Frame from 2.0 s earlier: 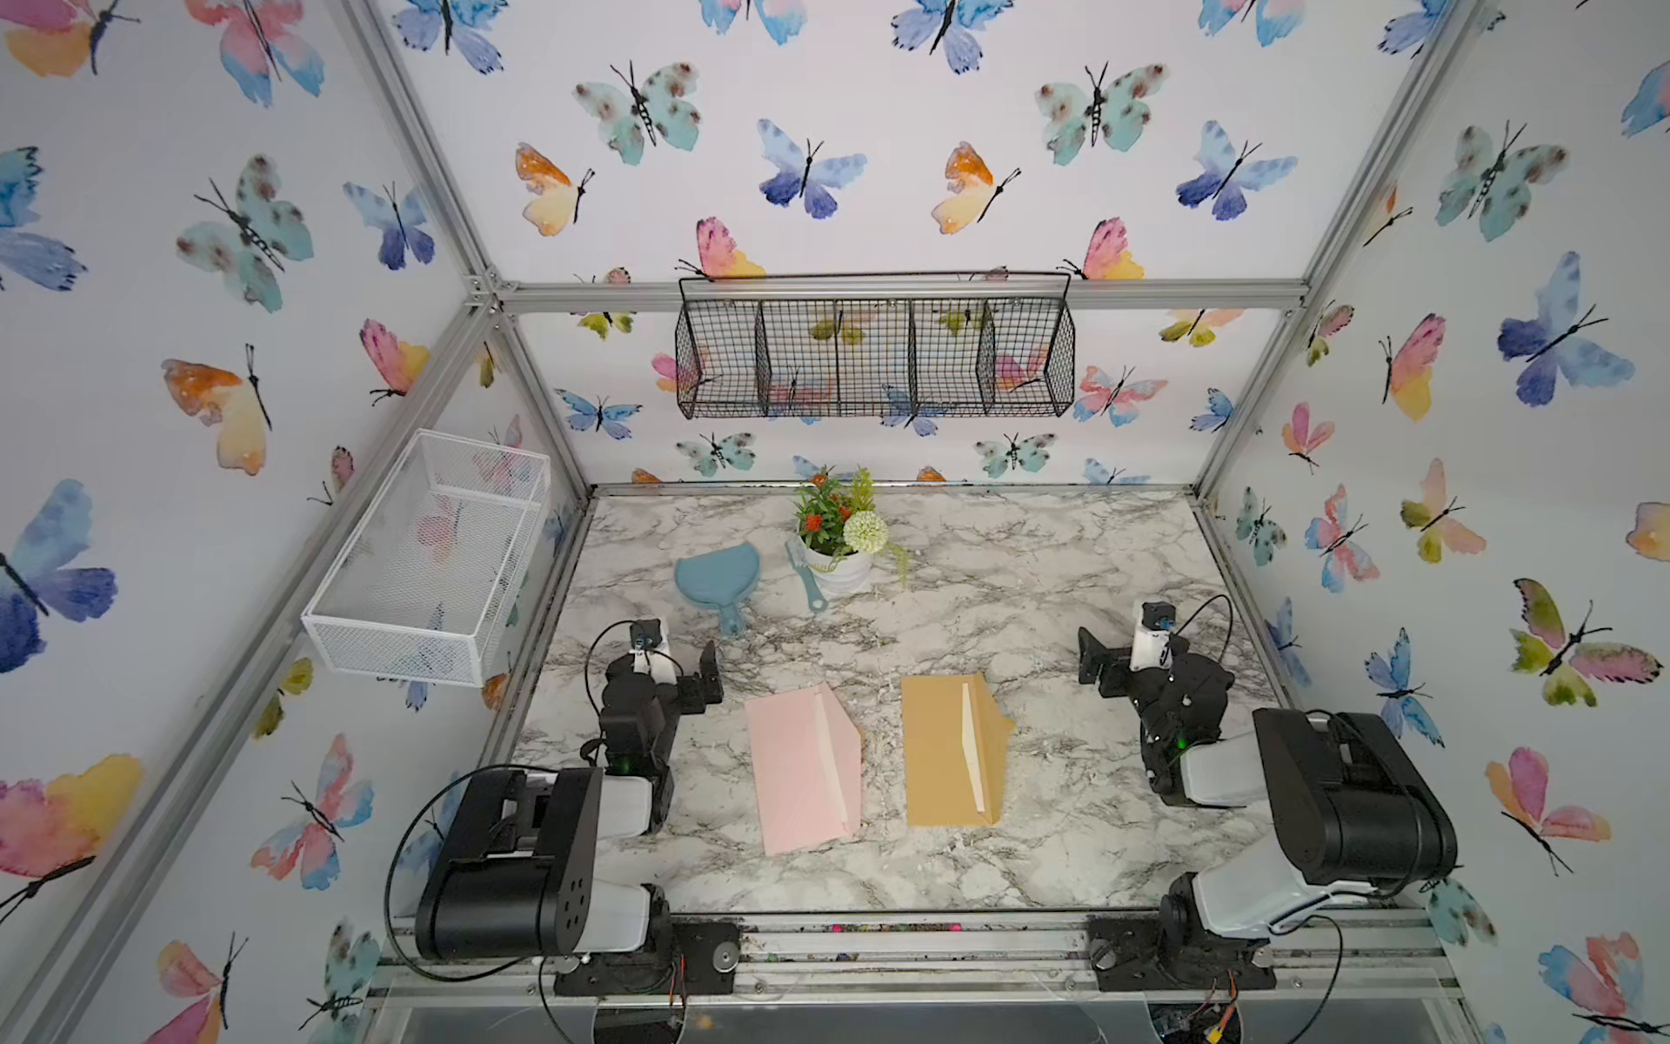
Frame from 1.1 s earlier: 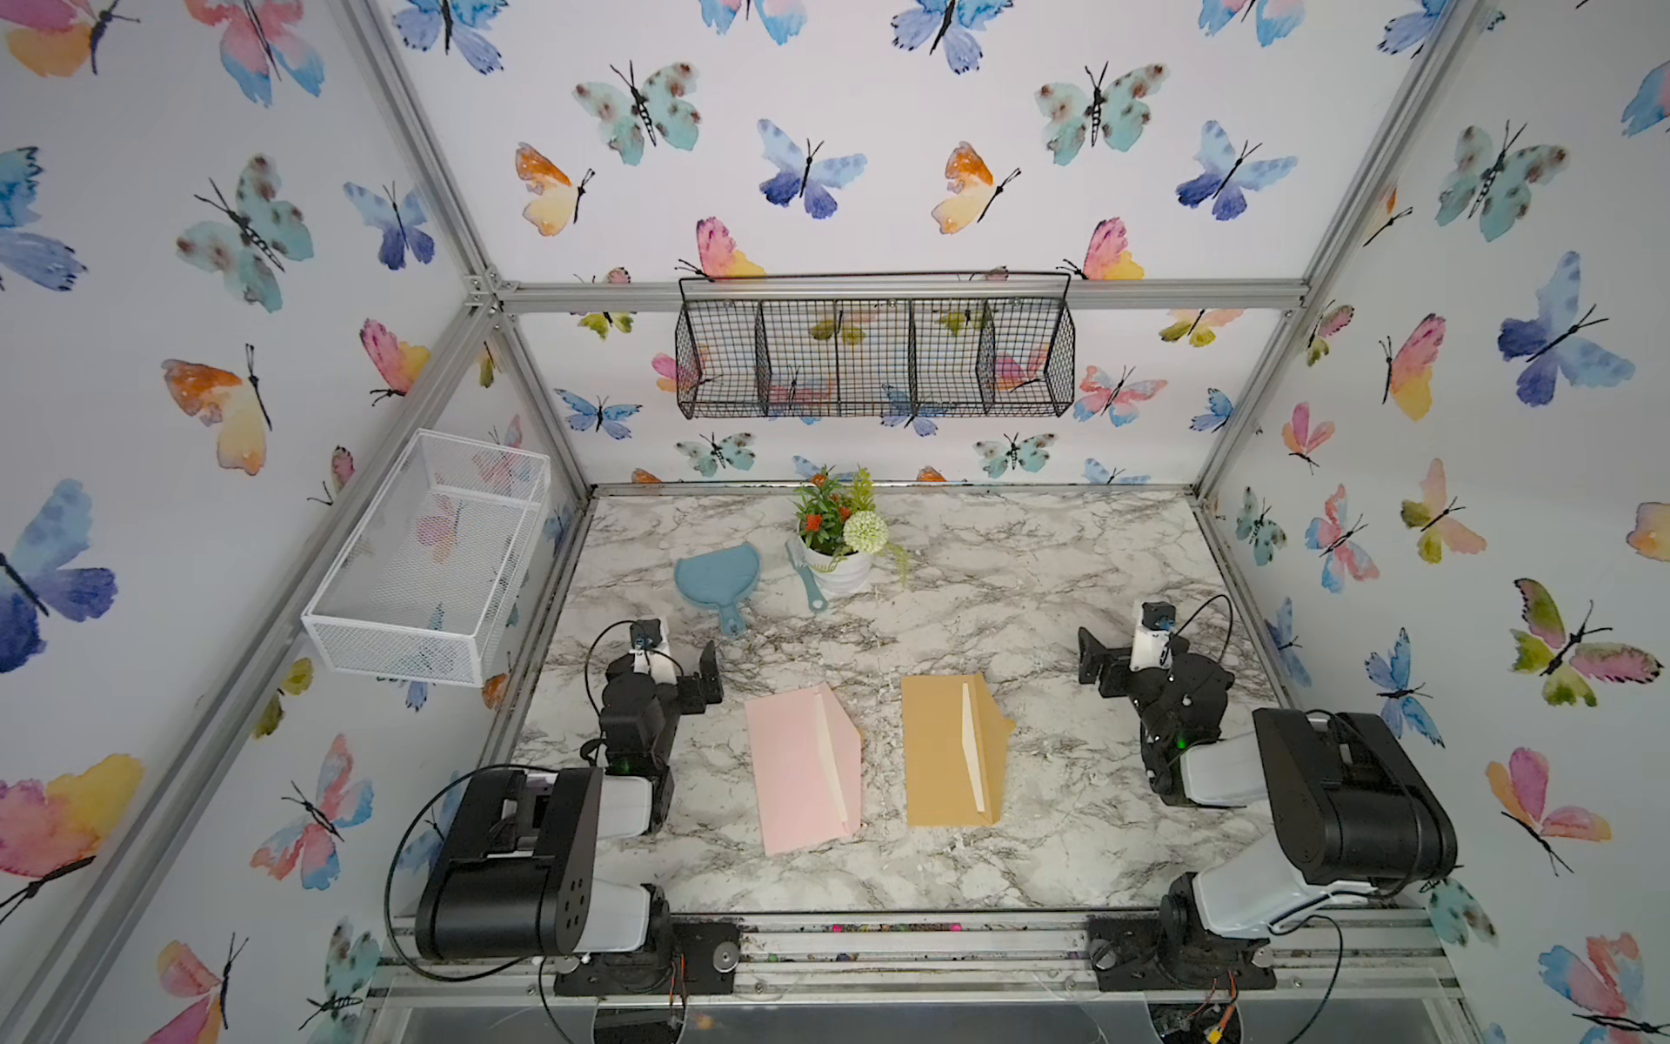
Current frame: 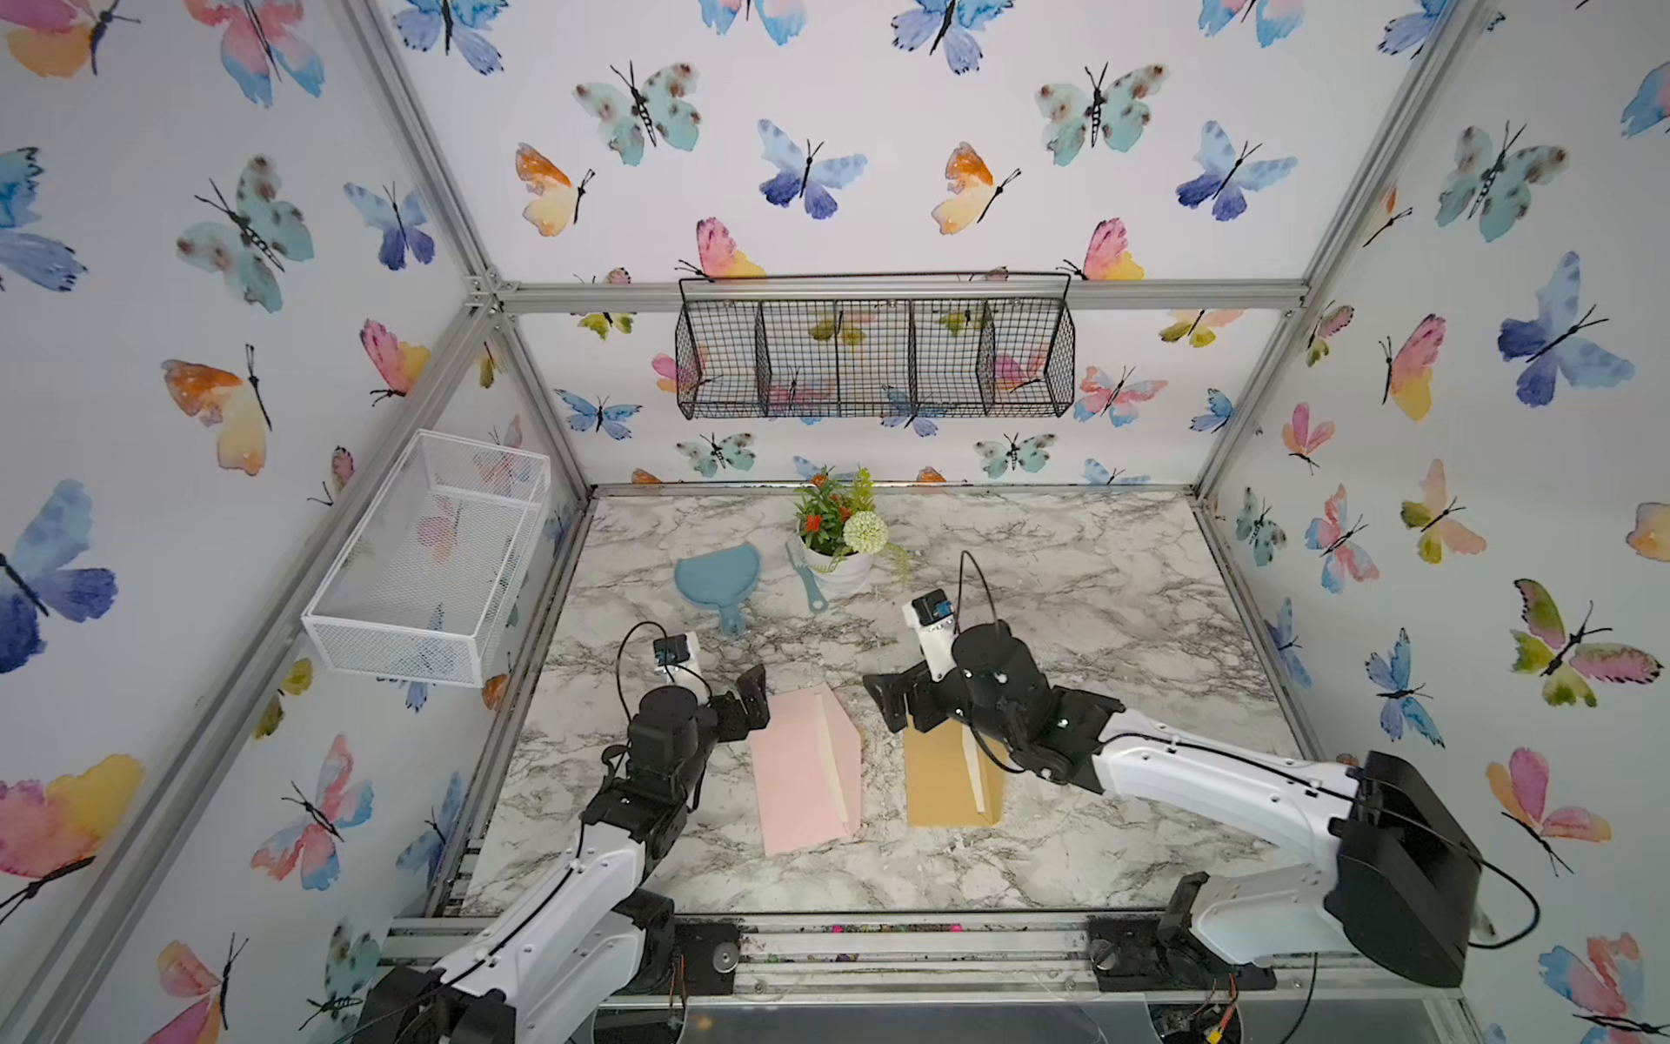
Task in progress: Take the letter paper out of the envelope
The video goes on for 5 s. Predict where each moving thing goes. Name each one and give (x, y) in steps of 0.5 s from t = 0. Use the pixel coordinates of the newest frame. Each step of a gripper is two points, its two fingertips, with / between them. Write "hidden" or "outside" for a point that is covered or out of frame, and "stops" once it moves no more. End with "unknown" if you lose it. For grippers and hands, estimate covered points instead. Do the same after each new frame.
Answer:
pink envelope: (806, 767) (806, 767) (806, 767) (806, 767) (831, 714) (849, 668) stops
cream letter paper with ornate border: (804, 767) (804, 767) (804, 767) (806, 765) (827, 713) (844, 671) stops
robot's left gripper: (699, 677)/(761, 668) (709, 679)/(769, 665) (712, 683)/(772, 670) (710, 683)/(770, 669) (740, 675)/(795, 677) (787, 672)/(828, 694) (791, 671)/(830, 696) (809, 678)/(832, 700) (822, 690)/(823, 691) (823, 693)/(824, 694) (832, 701)/(833, 702)
robot's right gripper: (867, 672)/(923, 645) (861, 736)/(897, 727) (824, 780)/(858, 769) (845, 777)/(847, 777) (884, 702)/(885, 702) (892, 699)/(892, 699) (896, 696)/(896, 696) (887, 705)/(887, 705) (881, 701)/(902, 687) (853, 699)/(880, 680) (872, 657)/(897, 641)

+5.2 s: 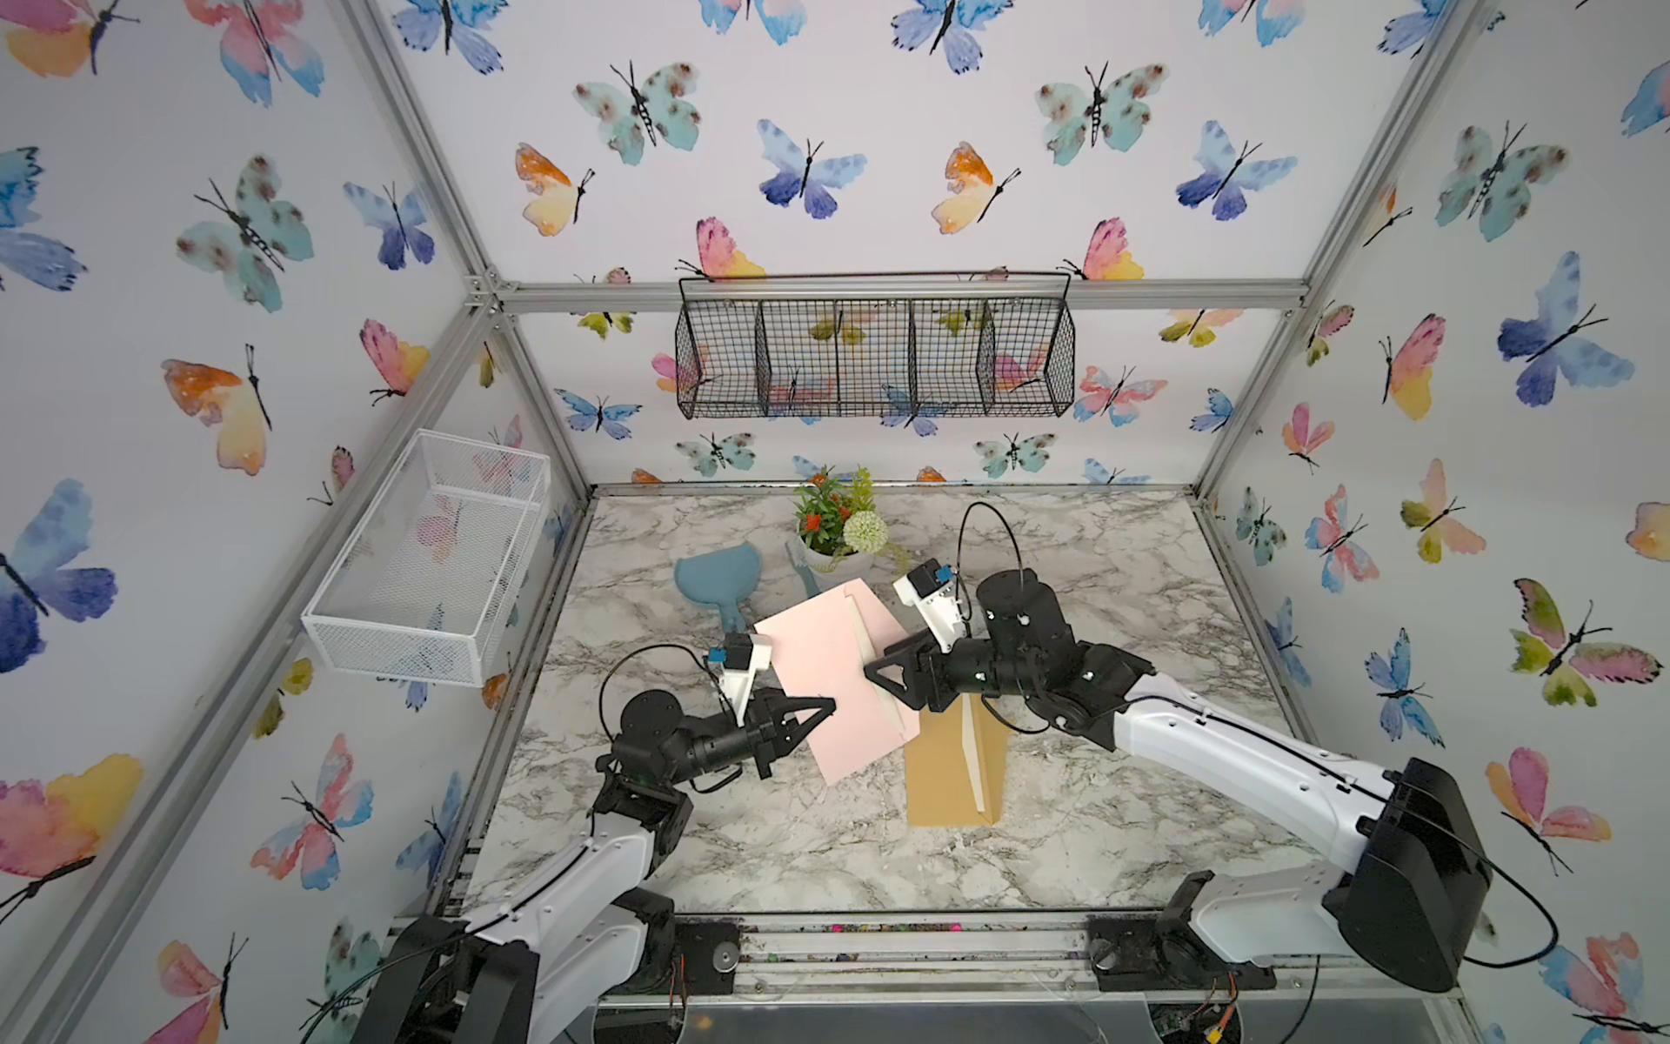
pink envelope: (843, 679) (843, 676) (851, 684) (860, 693) (858, 692) (829, 667) (760, 673) (691, 704) (687, 717) stops
cream letter paper with ornate border: (840, 679) (840, 676) (848, 684) (858, 693) (875, 690) (937, 663) (958, 661) (944, 679) (940, 683) (924, 696) (880, 697)
robot's left gripper: (833, 702)/(834, 703) (833, 701)/(834, 702) (839, 705)/(839, 706) (843, 710)/(843, 711) (843, 709)/(843, 710) (827, 695)/(829, 696) (752, 704)/(754, 704) (678, 723)/(679, 722) (655, 751)/(678, 728) (651, 742)/(688, 703) (739, 728)/(762, 719)
robot's right gripper: (864, 667)/(884, 652) (866, 664)/(868, 662) (886, 672)/(886, 672) (894, 679)/(894, 679) (904, 680)/(904, 680) (990, 636)/(990, 636) (985, 663)/(985, 663) (975, 670)/(975, 670) (974, 671)/(974, 671) (957, 677)/(957, 677) (919, 677)/(919, 677)

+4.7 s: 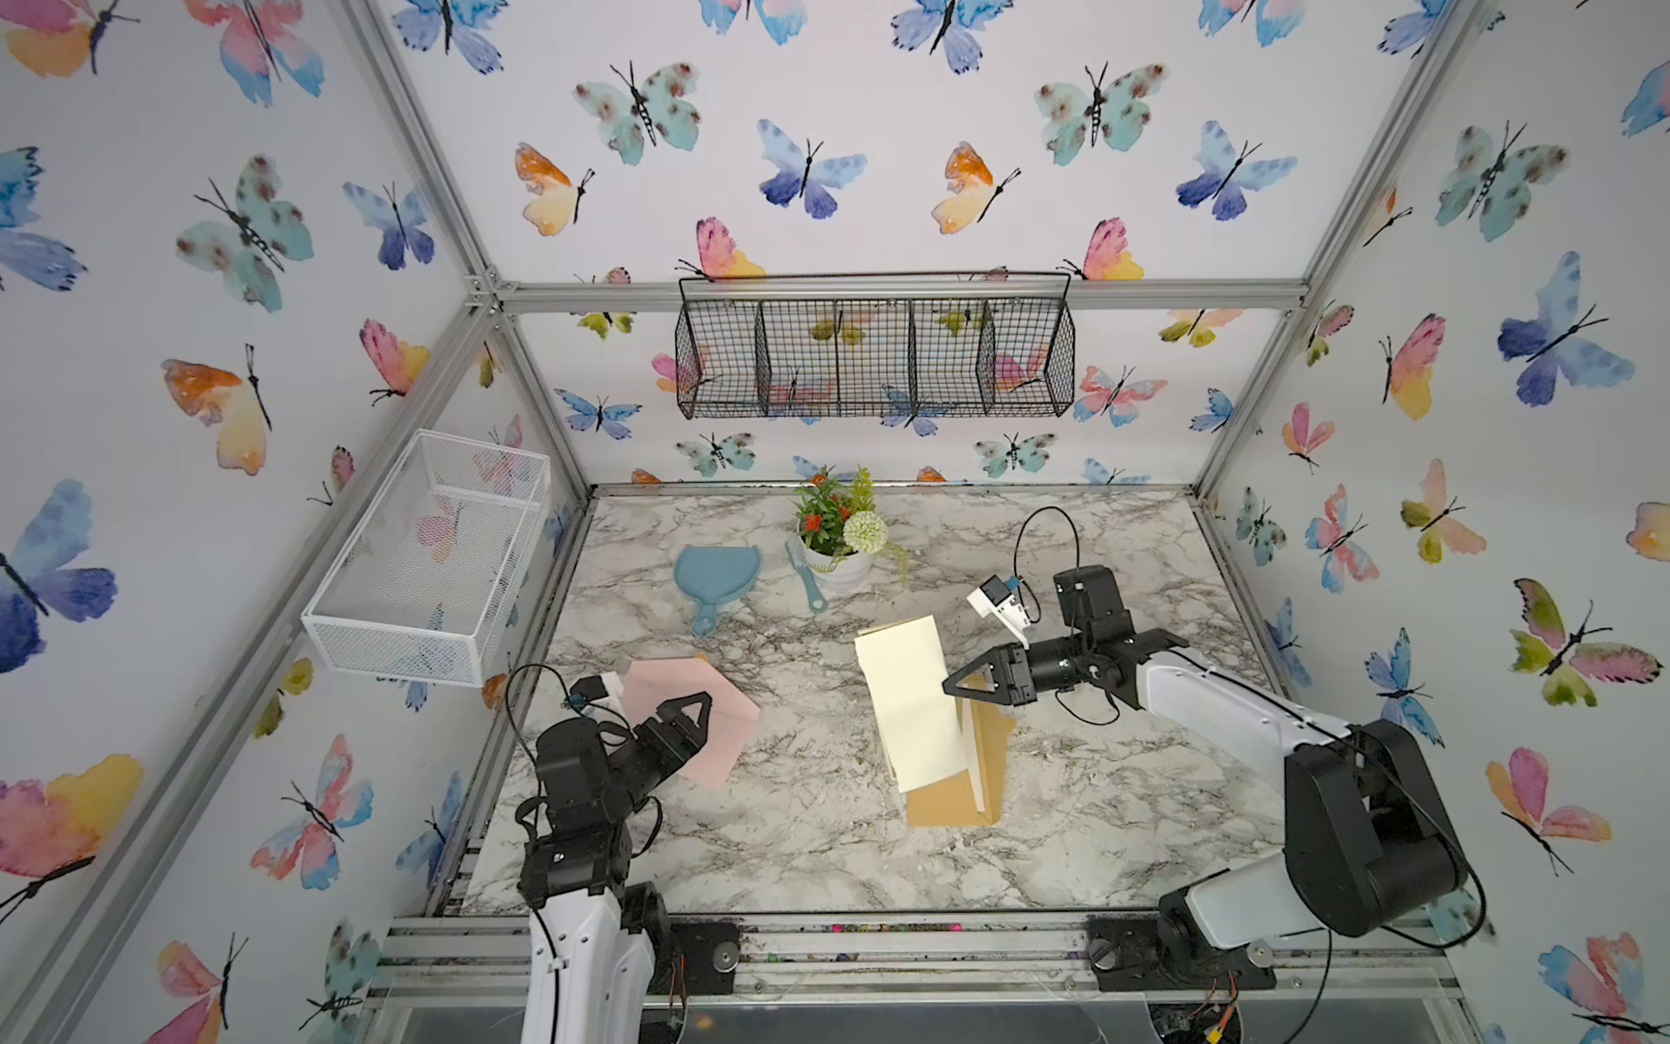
cream letter paper with ornate border: (913, 705) (866, 692) (854, 681) (855, 681) (841, 679) (823, 677) (809, 676) (807, 681) (808, 681) (816, 678) (824, 675)
robot's left gripper: (677, 723)/(708, 697) (800, 742)/(820, 749) (819, 726)/(838, 737) (820, 726)/(831, 732) (825, 721)/(836, 727) (815, 710)/(816, 710) (802, 709)/(803, 709) (801, 710)/(801, 710) (800, 715)/(800, 715) (799, 717)/(800, 717) (782, 720)/(783, 719)
robot's right gripper: (945, 685)/(945, 685) (890, 671)/(890, 671) (888, 663)/(888, 663) (889, 661)/(889, 661) (875, 675)/(875, 675) (865, 649)/(879, 643) (855, 656)/(891, 638) (847, 665)/(880, 647) (839, 664)/(869, 647) (851, 662)/(852, 662) (876, 647)/(877, 647)

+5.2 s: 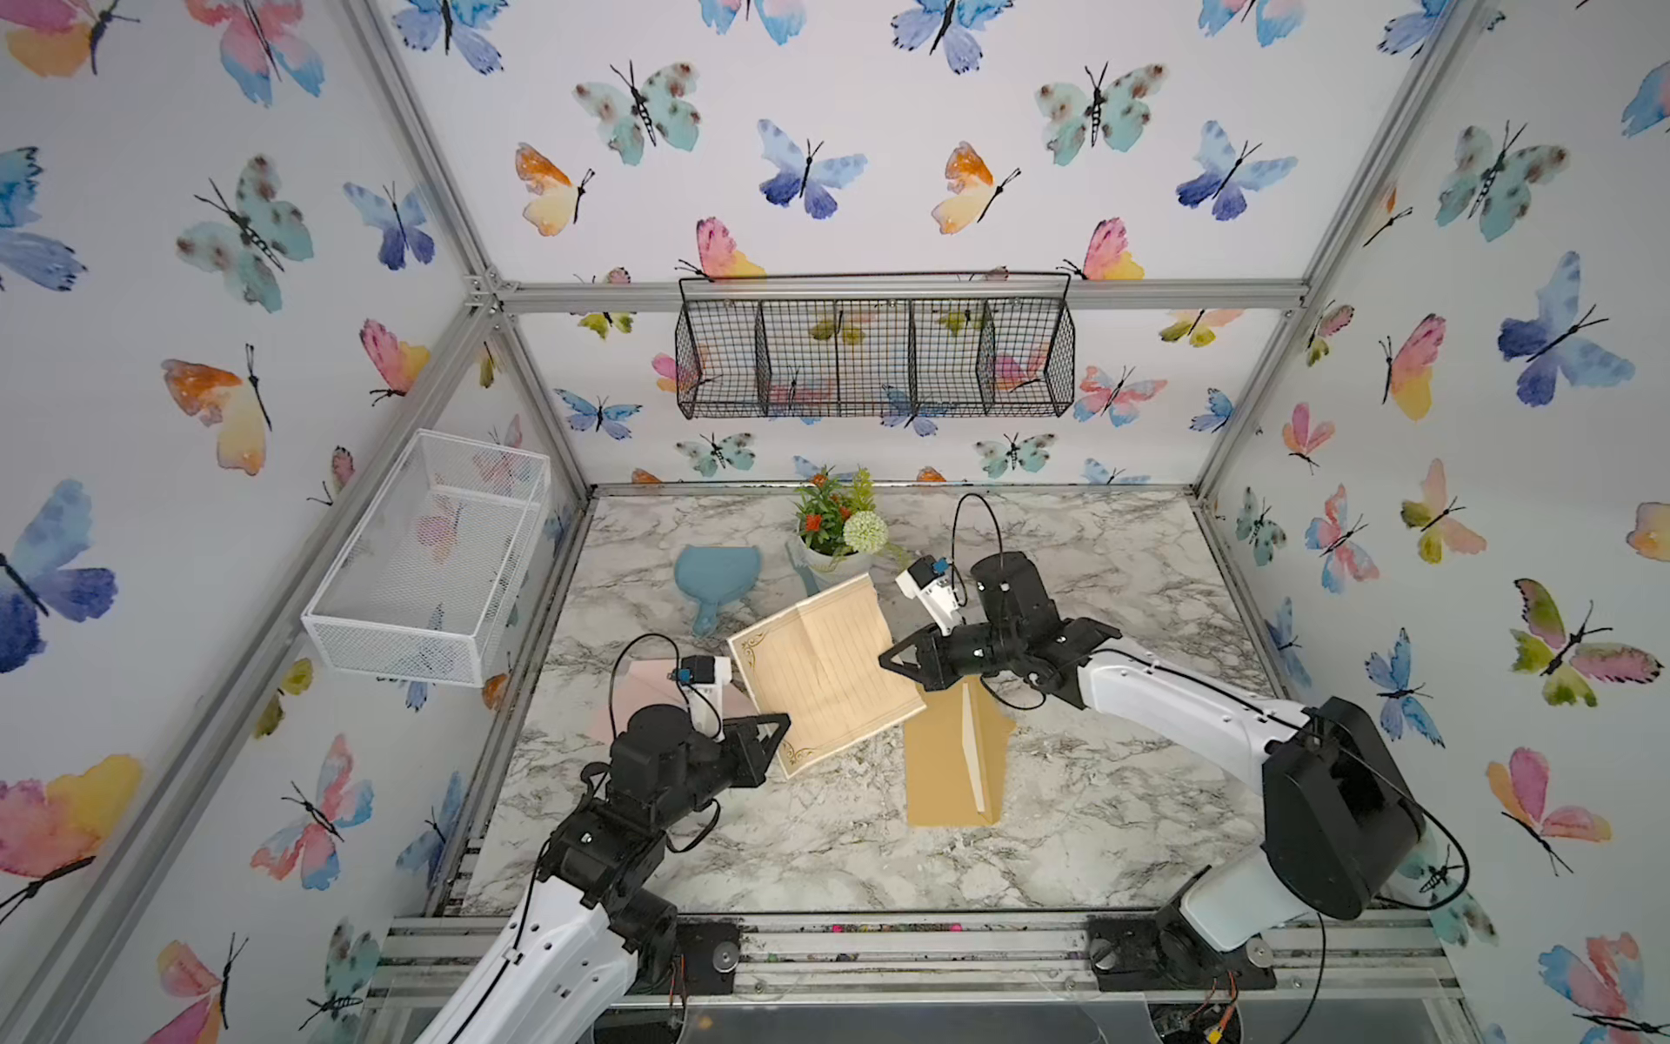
cream letter paper with ornate border: (827, 673) (877, 676) (840, 707) (828, 714) (830, 711) (834, 707) stops
robot's left gripper: (783, 719)/(784, 719) (746, 733)/(778, 724) (751, 727)/(780, 717) (789, 725)/(809, 718) (818, 729)/(833, 725) (822, 724)/(836, 721) (821, 726)/(836, 722) (821, 702)/(836, 699) (838, 703)/(854, 702) (850, 722)/(869, 722) (855, 729)/(874, 729)
robot's right gripper: (884, 655)/(884, 654) (895, 664)/(895, 664) (873, 684)/(874, 684) (862, 688)/(863, 688) (867, 690)/(883, 688) (878, 685)/(895, 682) (885, 683)/(903, 679) (890, 658)/(919, 650) (953, 749)/(977, 743) (995, 778)/(1026, 778) (1005, 777)/(1005, 777)

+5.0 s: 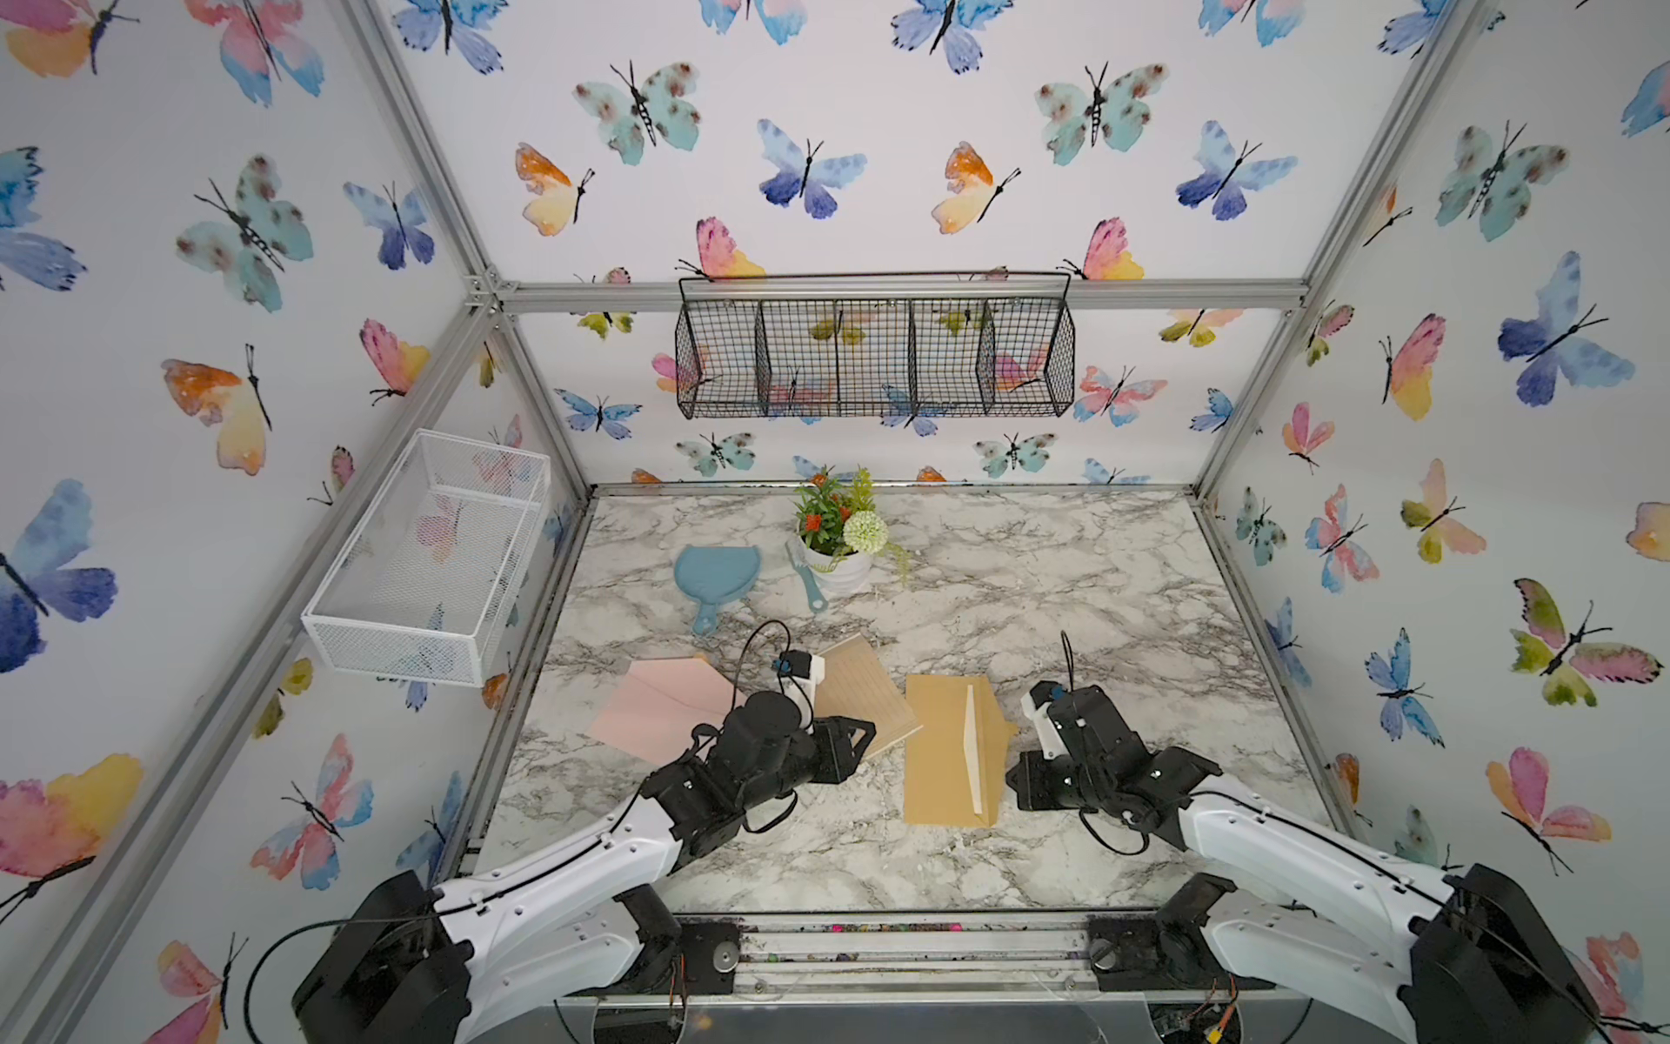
tan envelope: (955, 749) (955, 749) (958, 747) (967, 734) (976, 689) (949, 701) (932, 701) stops
folded white letter paper: (952, 749) (952, 749) (955, 747) (964, 734) (971, 689) (944, 701) (927, 701) stops
robot's left gripper: (855, 729)/(874, 729) (858, 730)/(877, 730) (861, 731)/(881, 731) (863, 732)/(882, 732) (877, 720)/(904, 724) (876, 714)/(903, 720) (873, 720)/(903, 727) (884, 717)/(906, 725) (883, 718)/(884, 718) (882, 723)/(883, 723) (900, 729)/(901, 730)
robot's right gripper: (1005, 777)/(1005, 777) (1000, 731)/(1034, 731) (975, 771)/(1030, 773) (1007, 744)/(1007, 744) (1010, 702)/(1010, 702) (995, 715)/(996, 715) (989, 713)/(989, 713) (980, 712)/(980, 712) (984, 718)/(1002, 712) (963, 712)/(976, 707) (941, 703)/(955, 697)

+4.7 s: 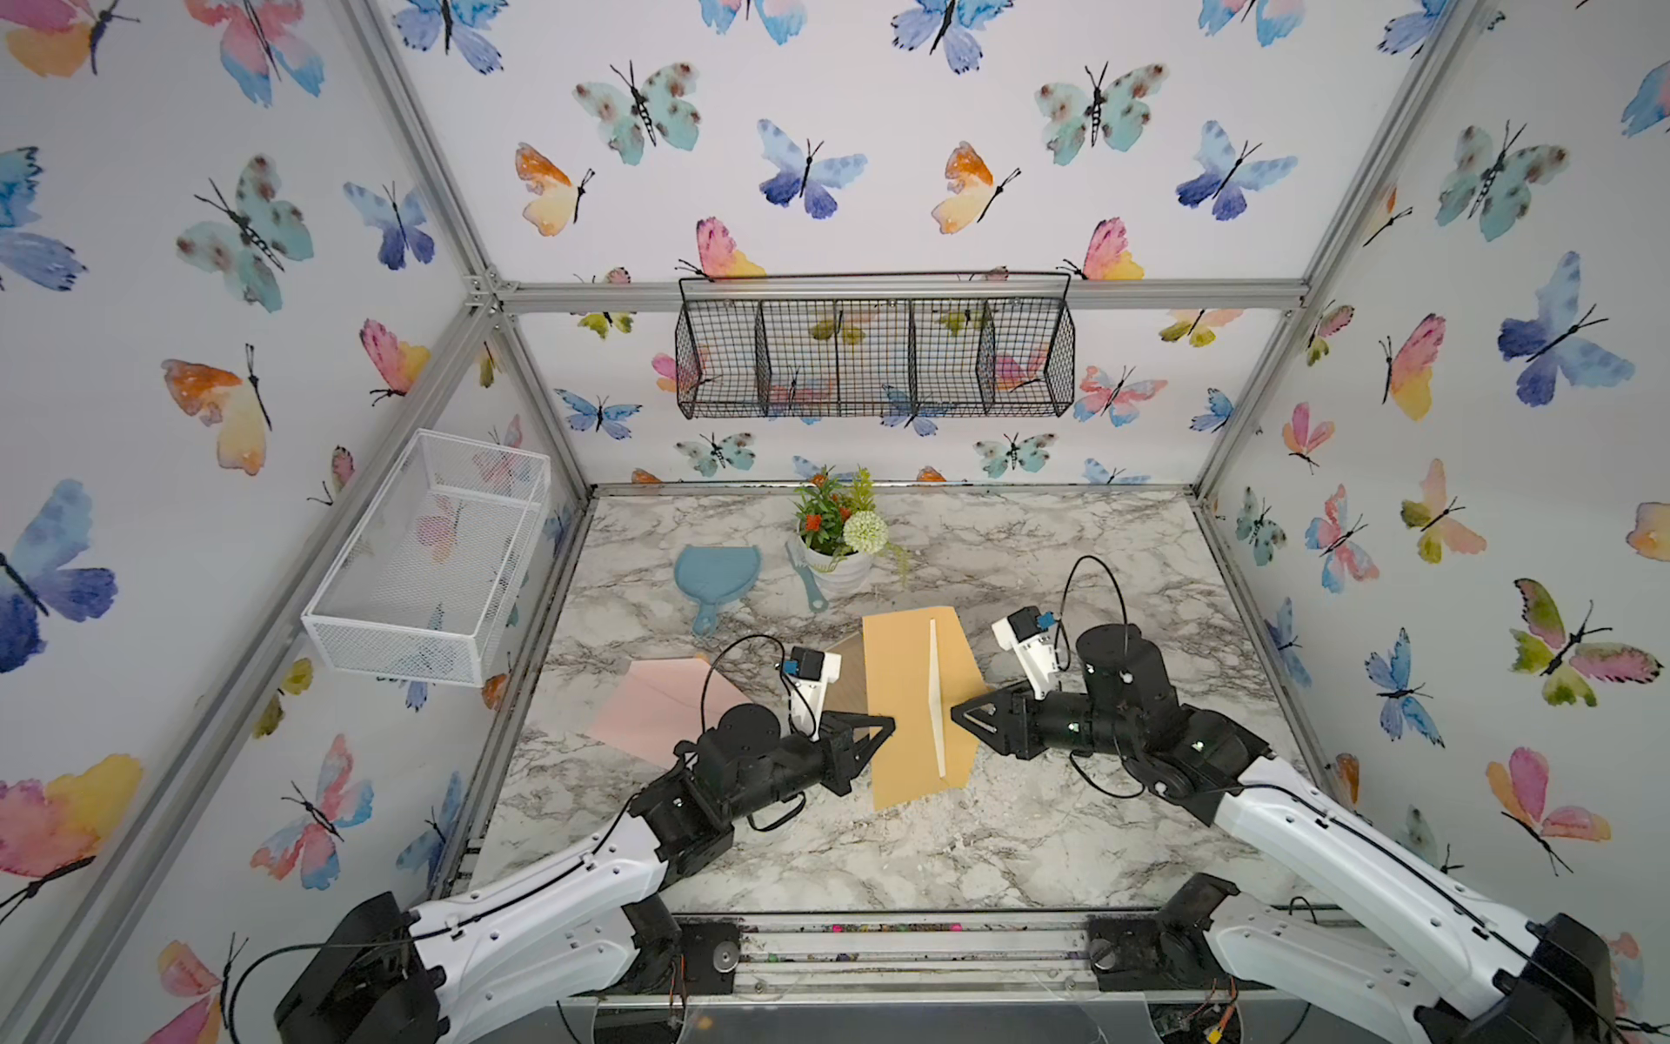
robot's right gripper: (951, 711)/(964, 706) (940, 702)/(957, 693) (938, 712)/(943, 708) (950, 709)/(950, 709) (979, 692)/(979, 692) (971, 700)/(971, 700) (969, 702)/(969, 702) (984, 696)/(984, 696) (963, 700)/(972, 693) (941, 702)/(959, 690) (938, 700)/(950, 685)

